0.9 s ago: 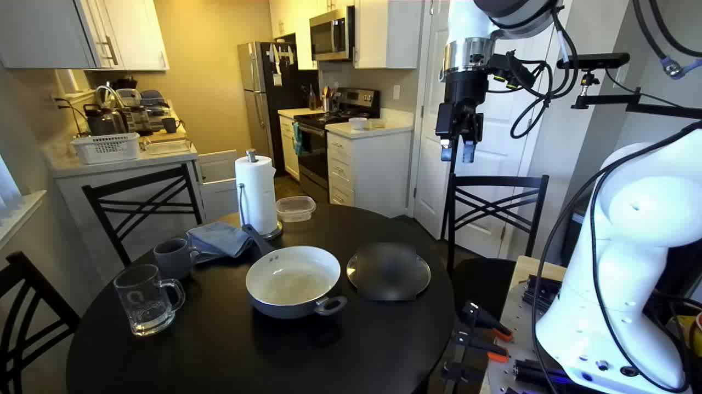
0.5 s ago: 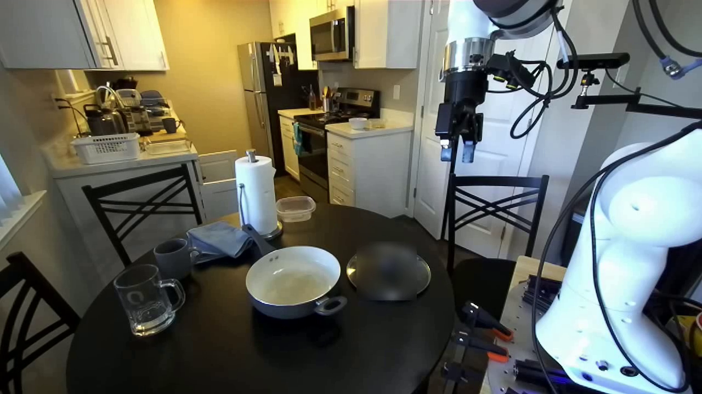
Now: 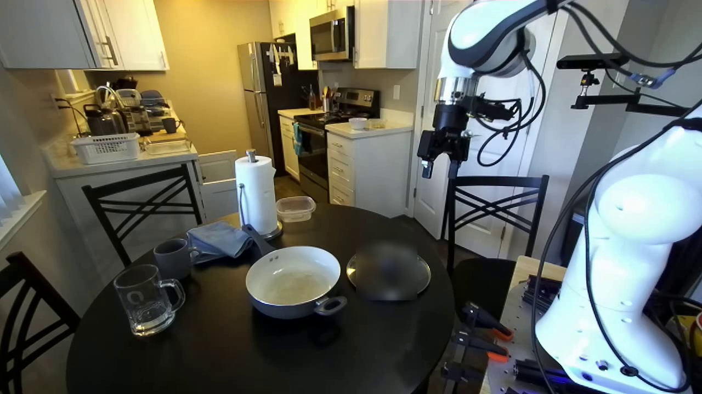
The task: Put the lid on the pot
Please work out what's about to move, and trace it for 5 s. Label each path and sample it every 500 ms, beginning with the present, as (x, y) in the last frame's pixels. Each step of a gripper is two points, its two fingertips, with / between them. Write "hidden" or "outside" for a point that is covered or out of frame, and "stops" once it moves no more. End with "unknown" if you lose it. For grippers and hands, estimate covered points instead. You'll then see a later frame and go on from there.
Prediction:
gripper: (452, 179)/(428, 179) (447, 220)/(421, 223) (436, 237)/(409, 242) (434, 238)/(407, 244) (421, 259)/(394, 266) (403, 263)/(376, 269) (408, 261)/(381, 263) (405, 261)/(379, 261) (405, 261)/(378, 261) (397, 261)/(381, 262) (397, 261)/(381, 262)

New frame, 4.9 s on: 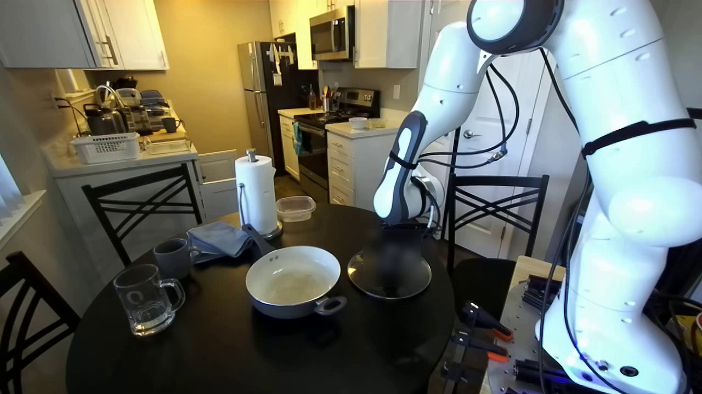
glass lid with grey knob: (389, 271) (393, 268) (396, 265) (392, 259) (373, 246) (341, 249) (316, 262) (303, 271) (293, 276) (287, 278) (287, 278)
gripper: (397, 261)/(381, 262) (395, 263)/(379, 265) (400, 257)/(384, 260) (408, 246)/(391, 247) (388, 233)/(371, 234) (346, 230)/(328, 235) (322, 246)/(305, 252) (310, 256)/(293, 263) (301, 257)/(284, 264) (296, 260)/(279, 267) (300, 256)/(277, 265)

